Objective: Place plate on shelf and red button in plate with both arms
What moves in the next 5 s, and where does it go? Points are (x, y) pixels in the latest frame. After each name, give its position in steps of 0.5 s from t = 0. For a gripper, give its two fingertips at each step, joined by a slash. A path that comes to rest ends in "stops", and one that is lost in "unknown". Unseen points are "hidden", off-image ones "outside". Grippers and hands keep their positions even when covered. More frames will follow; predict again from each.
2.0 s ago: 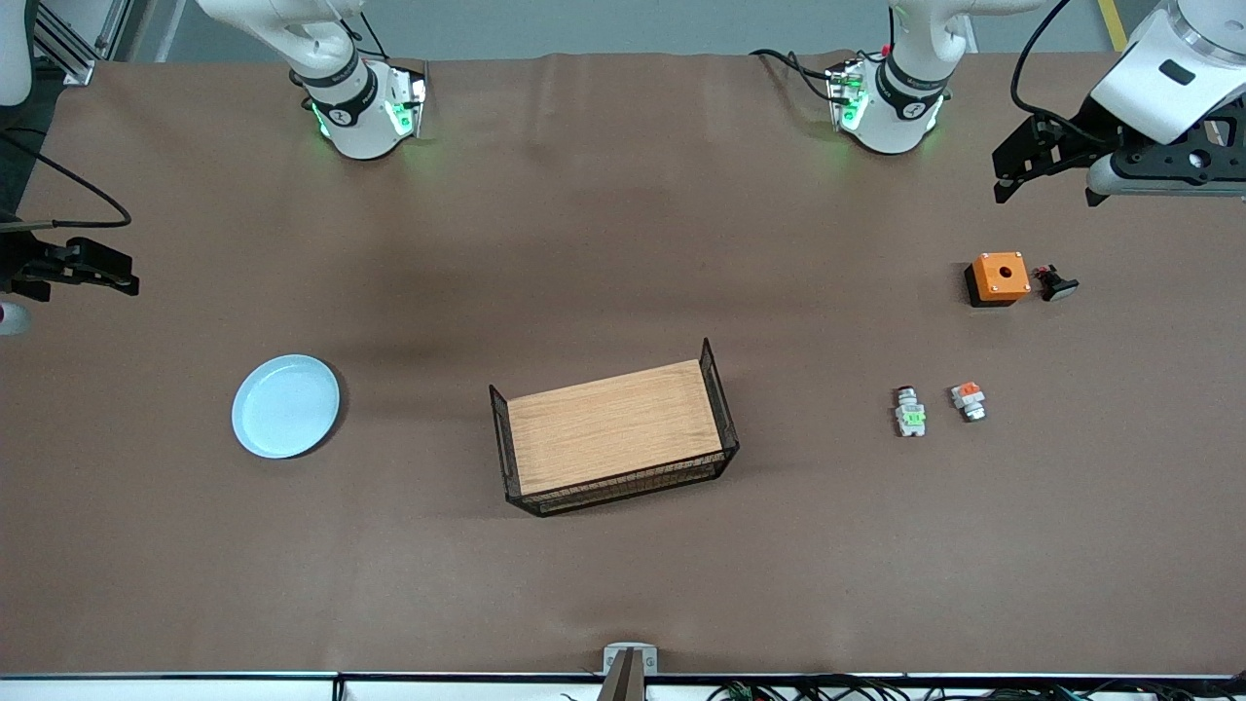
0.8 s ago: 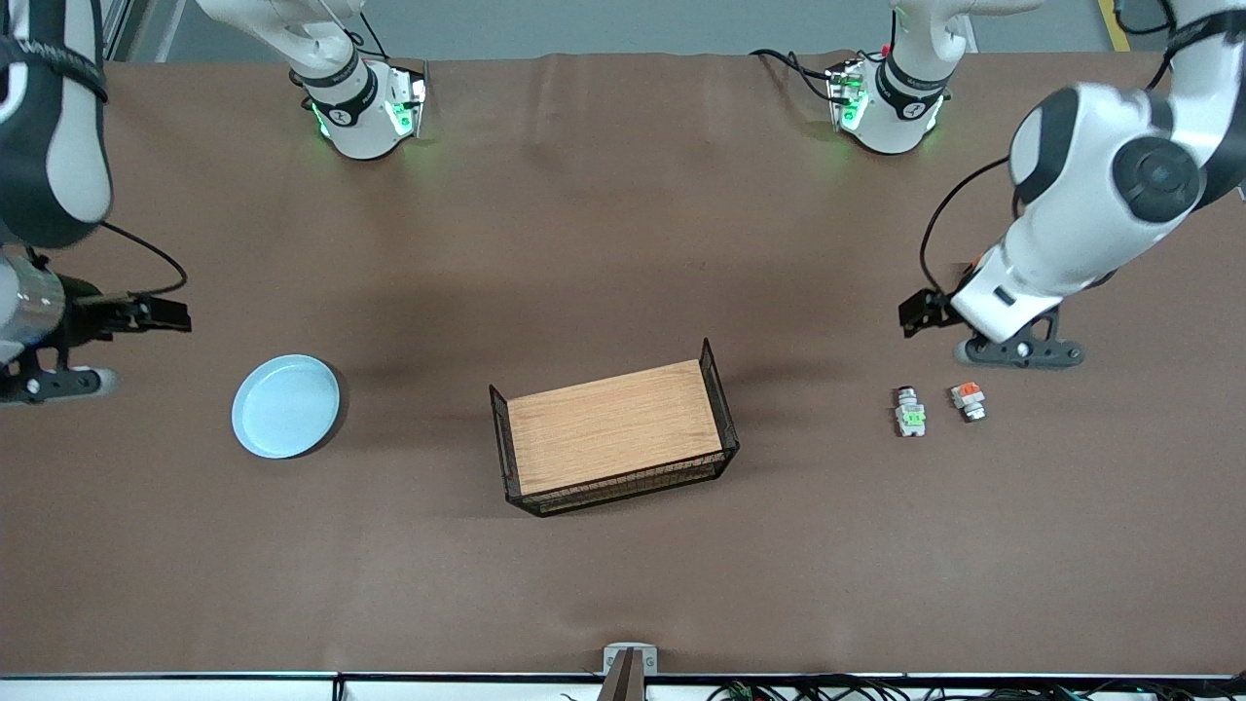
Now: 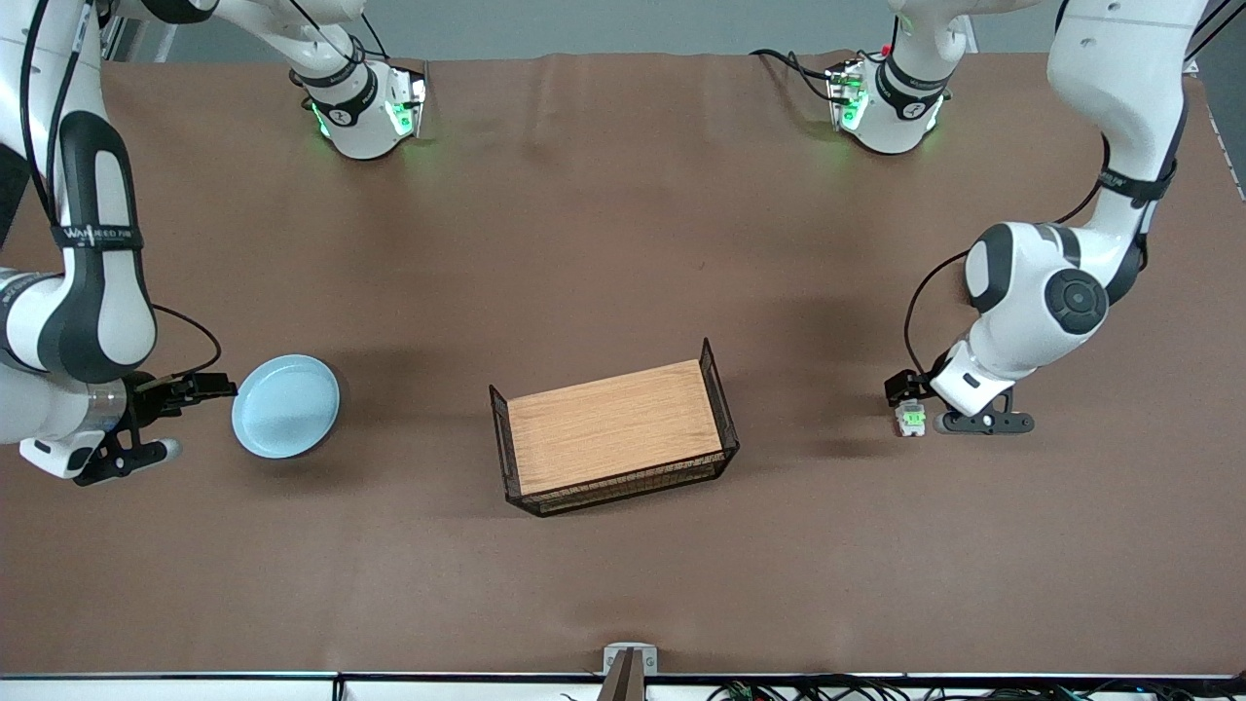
light blue plate: (286, 405) (286, 405) (286, 405) (286, 405) (286, 405) (286, 405) (285, 402) (283, 400) (279, 387) (273, 357) (289, 326)
red button with green-white body: (909, 411) (909, 411) (909, 411) (910, 411) (915, 412) (929, 404) (920, 389) (912, 374) (898, 370) (876, 378) (877, 379)
robot's left gripper: (893, 402)/(945, 403) (887, 410)/(937, 414) (897, 411)/(945, 415) (895, 412)/(939, 417) (899, 419)/(921, 420) (923, 404)/(945, 394) (916, 380)/(932, 357) (902, 386)/(912, 359) (901, 391)/(910, 363) (873, 400)/(881, 372) (876, 403)/(883, 374)
robot's right gripper: (179, 408)/(231, 390) (190, 429)/(239, 409) (210, 443)/(251, 423) (217, 454)/(254, 433) (228, 449)/(257, 433) (233, 446)/(253, 435) (238, 442)/(245, 437) (239, 433)/(240, 433) (229, 420)/(230, 419) (222, 383)/(223, 383) (252, 356)/(253, 355)

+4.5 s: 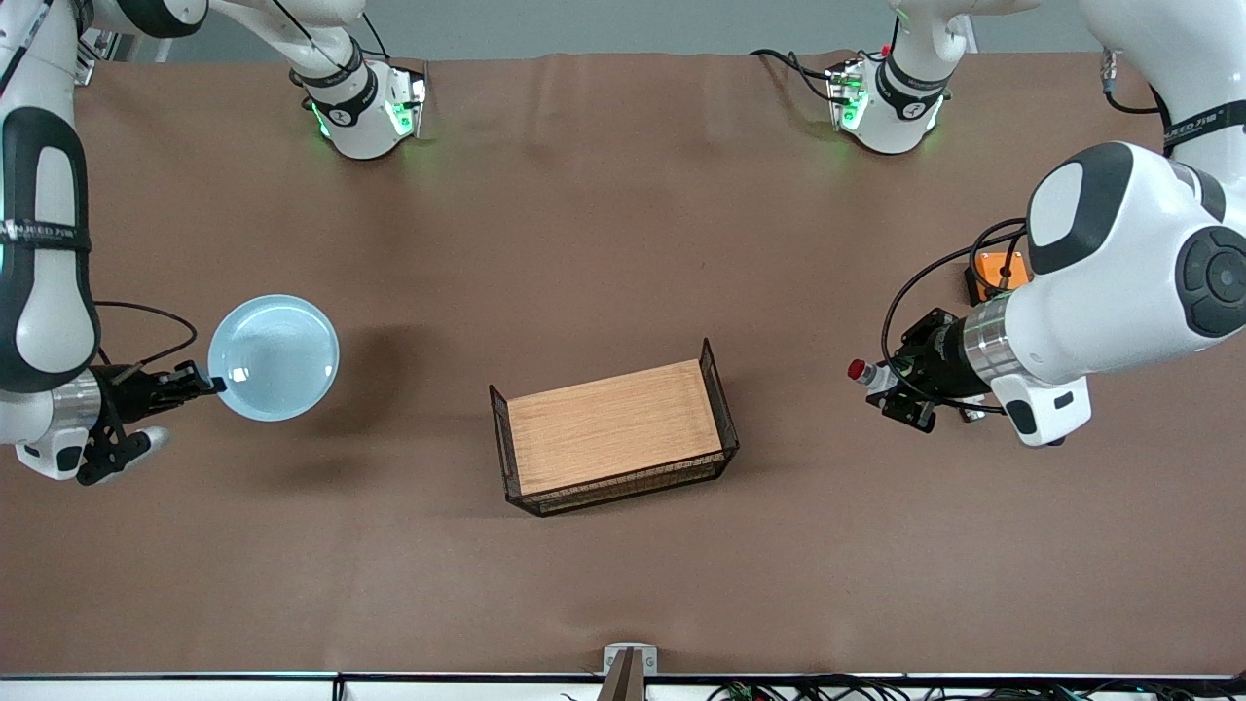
light blue plate: (273, 358) (289, 327) (305, 296) (372, 291) (454, 294) (524, 302) (582, 313) (585, 344) (584, 377) (576, 405) (582, 425)
red button with green-white body: (876, 378) (877, 379) (878, 380) (877, 379) (876, 378) (874, 378) (870, 378) (868, 378) (843, 378) (781, 377) (734, 374)
robot's left gripper: (874, 400)/(881, 372) (876, 403)/(883, 374) (876, 403)/(883, 374) (876, 403)/(883, 374) (876, 403)/(883, 374) (871, 402)/(878, 373) (868, 401)/(876, 373) (867, 402)/(875, 373) (846, 403)/(853, 374) (778, 398)/(783, 368) (736, 394)/(742, 366)
robot's right gripper: (221, 384)/(222, 384) (251, 356)/(252, 356) (248, 323)/(250, 323) (284, 306)/(285, 306) (378, 294)/(379, 294) (479, 302)/(480, 302) (520, 310)/(521, 310) (523, 341)/(525, 341) (525, 367)/(527, 367) (513, 396)/(514, 397) (522, 415)/(524, 415)

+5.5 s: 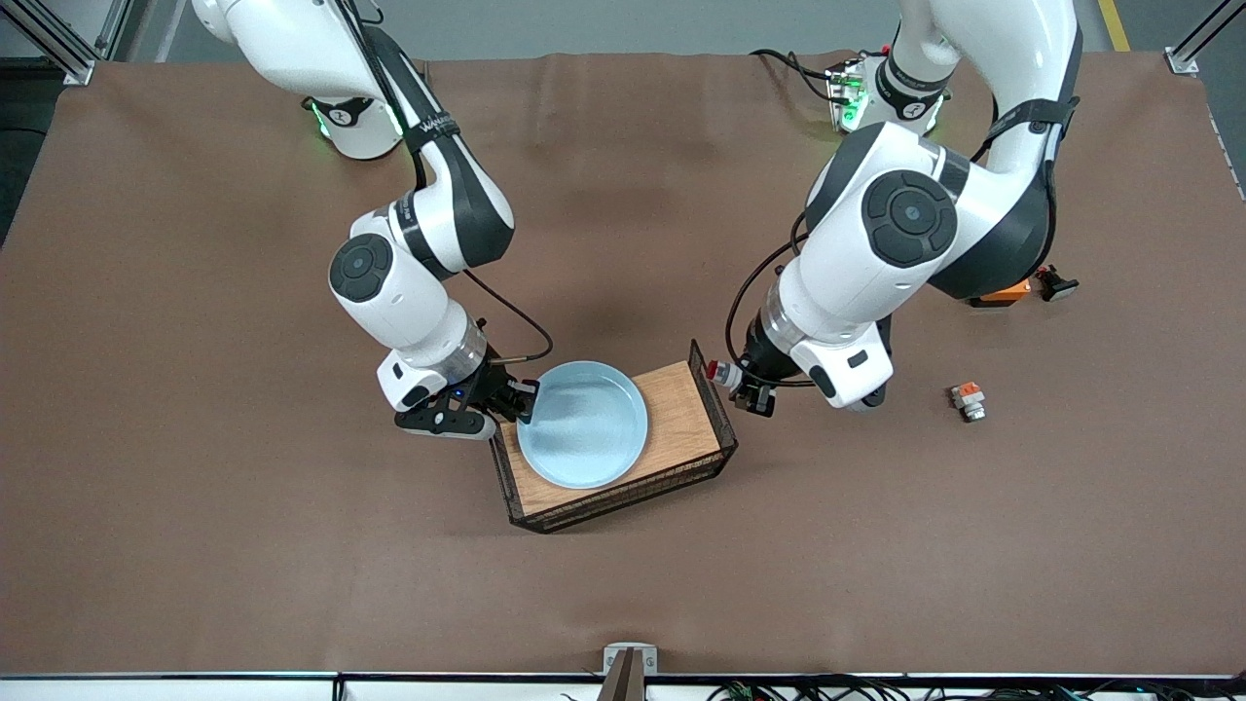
red button with green-white body: (732, 376) (698, 376) (669, 389) (640, 401) (626, 405) (612, 409) (604, 412) (604, 416) stops
robot's left gripper: (735, 397)/(740, 369) (702, 396)/(707, 368) (677, 402)/(683, 376) (639, 422)/(646, 398) (620, 432)/(628, 409) (602, 430)/(611, 409) (595, 428)/(605, 407) (594, 428)/(607, 406) (598, 427)/(627, 381) (742, 389)/(791, 343) (934, 396)/(995, 365)
robot's right gripper: (515, 417)/(529, 418) (486, 406)/(510, 409) (419, 364)/(476, 369) (270, 359)/(339, 348) (127, 354)/(203, 328) (74, 316)/(156, 291) (37, 281)/(126, 256) (13, 251)/(103, 236) (8, 234)/(99, 221) stops

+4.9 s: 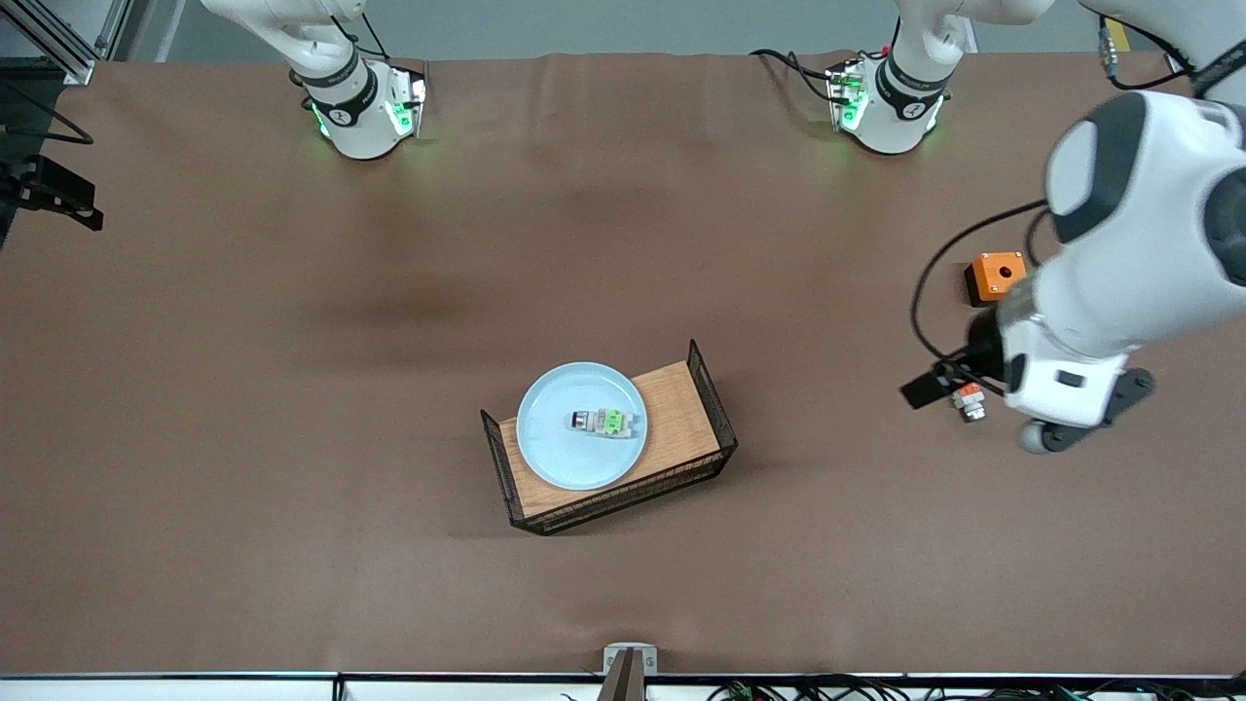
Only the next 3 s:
robot's left gripper: (907, 395)/(966, 360) (1029, 390)/(1098, 379) (1046, 335)/(1120, 332) (1041, 223)/(1120, 226) (1041, 210)/(1121, 212) stops

